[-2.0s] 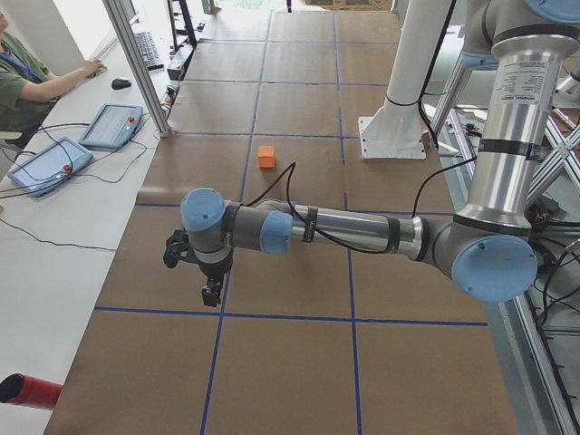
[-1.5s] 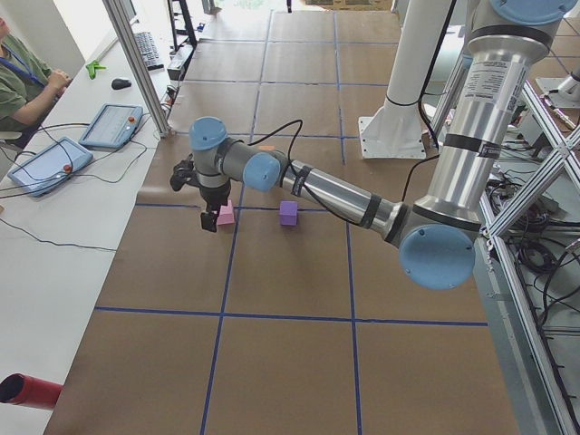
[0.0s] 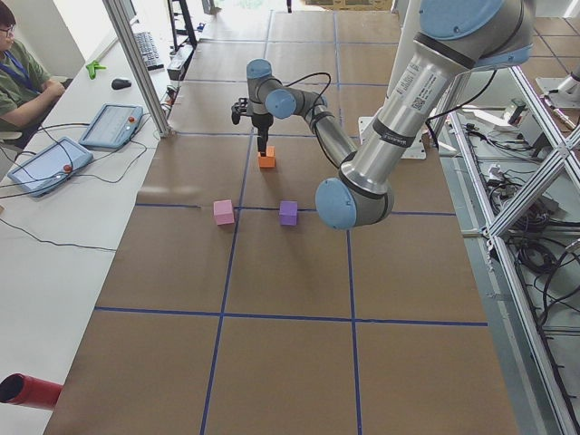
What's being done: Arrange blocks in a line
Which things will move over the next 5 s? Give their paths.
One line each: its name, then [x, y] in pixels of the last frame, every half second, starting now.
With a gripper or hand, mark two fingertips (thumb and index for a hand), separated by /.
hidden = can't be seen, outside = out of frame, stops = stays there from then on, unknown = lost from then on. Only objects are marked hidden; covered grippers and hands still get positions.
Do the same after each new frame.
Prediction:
orange cube: [266, 157] [266, 157] [266, 157] [266, 157] [266, 157] [266, 156] [265, 154] [263, 152] [260, 168] [257, 184] [256, 195]
black robot gripper: [263, 156]/[263, 150] [267, 156]/[266, 150] [270, 157]/[269, 150] [269, 159]/[268, 152] [268, 161]/[268, 153] [267, 161]/[267, 153] [265, 159]/[265, 151] [264, 157]/[264, 149] [260, 173]/[261, 165] [257, 189]/[258, 180] [256, 201]/[256, 192]
person's hand: [60, 84]/[64, 91] [61, 86]/[65, 92] [62, 87]/[66, 93] [61, 90]/[65, 95] [59, 93]/[63, 97] stops

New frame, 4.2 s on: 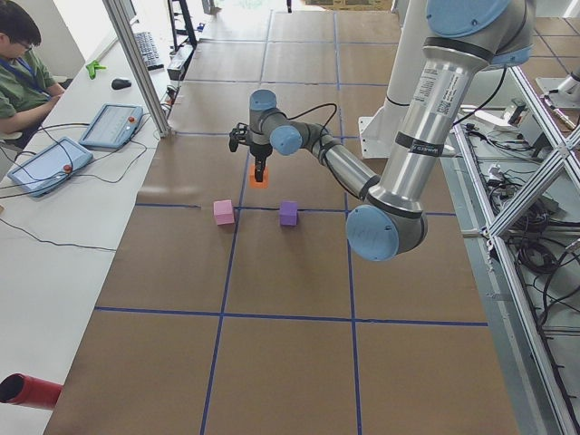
orange cube: [258, 177] [257, 188] [255, 200] [253, 208] [252, 210] stops
black robot gripper: [258, 182]/[259, 173] [257, 194]/[258, 185] [255, 205]/[256, 196] [251, 212]/[252, 203] [240, 209]/[242, 200] [230, 206]/[233, 198] [212, 214]/[217, 210] [189, 229]/[196, 232] [194, 264]/[201, 265] [210, 308]/[216, 304] [217, 321]/[222, 314]

